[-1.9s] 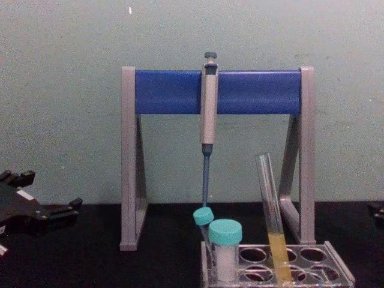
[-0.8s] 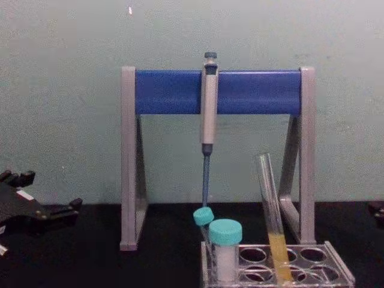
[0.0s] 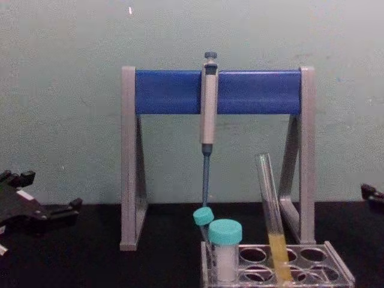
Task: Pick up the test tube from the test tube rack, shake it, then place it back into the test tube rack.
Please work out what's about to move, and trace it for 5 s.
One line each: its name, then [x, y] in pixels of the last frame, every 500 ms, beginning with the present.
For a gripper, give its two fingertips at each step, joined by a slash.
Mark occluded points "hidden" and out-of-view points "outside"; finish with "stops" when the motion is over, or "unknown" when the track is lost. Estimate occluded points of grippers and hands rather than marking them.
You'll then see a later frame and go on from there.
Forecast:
glass test tube with yellow liquid: [274, 224] [274, 224] [274, 224] [274, 224] [274, 224] [274, 224] [274, 224] [275, 224] [277, 223] [283, 201] [293, 163]
robot's right gripper: [366, 189]/outside [331, 162]/[373, 137] [276, 169]/[312, 142] [250, 175]/[285, 154] [242, 187]/[277, 168] [241, 188]/[276, 171] [241, 188]/[276, 171] [248, 184]/[268, 174] [255, 181]/[264, 177] [256, 181]/[264, 177] [269, 139]/[277, 136]

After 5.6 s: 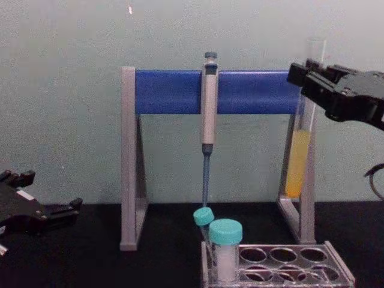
glass test tube with yellow liquid: [304, 118] [292, 123] [297, 133] [353, 147] [331, 128] [277, 133] [287, 135] [297, 137] [303, 141] [301, 149] [319, 151]
robot's right gripper: [295, 69]/[305, 66] [285, 74]/[296, 70] [280, 82]/[288, 80] [350, 92]/[357, 88] [313, 81]/[321, 77] [266, 84]/[274, 82] [306, 90]/[312, 88] [312, 95]/[321, 92] [272, 87]/[280, 85] [249, 88]/[255, 86] [311, 104]/[317, 101]

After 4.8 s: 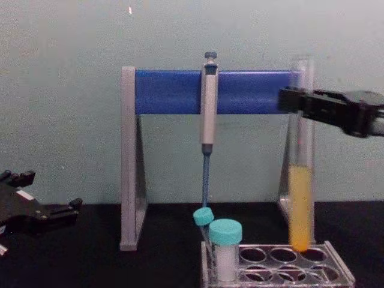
glass test tube with yellow liquid: [301, 154] [346, 148] [301, 125] [280, 135] [286, 149] [286, 161] [286, 174] [284, 185] [283, 197] [281, 208] [280, 214]
robot's right gripper: [283, 96]/[289, 94] [326, 96]/[334, 92] [287, 77]/[295, 74] [268, 82]/[274, 80] [272, 96]/[279, 93] [276, 110]/[282, 107] [273, 125]/[279, 121] [267, 140]/[273, 136] [263, 153]/[269, 148] [263, 162]/[269, 158] [262, 169]/[268, 165]

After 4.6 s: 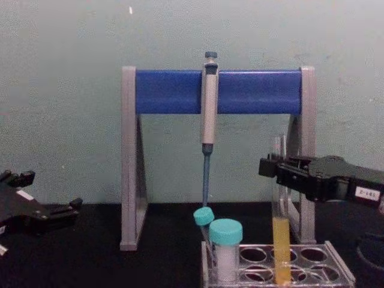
glass test tube with yellow liquid: [280, 210] [280, 215] [280, 220] [280, 224] [281, 224] [279, 224] [276, 224] stops
robot's right gripper: [263, 164]/[269, 159] [262, 170]/[268, 166] [262, 178]/[268, 174] [262, 182]/[268, 178] [262, 183]/[268, 179] [262, 183]/[268, 179] [260, 185]/[269, 179] [253, 189]/[274, 174] [252, 190]/[276, 173] [261, 165]/[287, 148] [313, 138]/[354, 122]

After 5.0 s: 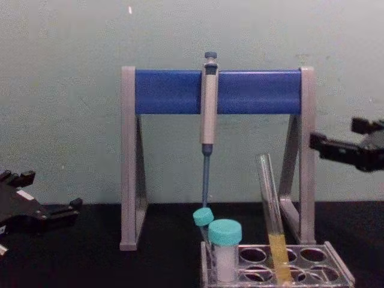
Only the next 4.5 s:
robot's right gripper: [313, 138]/[354, 122] [333, 199]/[377, 185] [333, 208]/[377, 195] stops

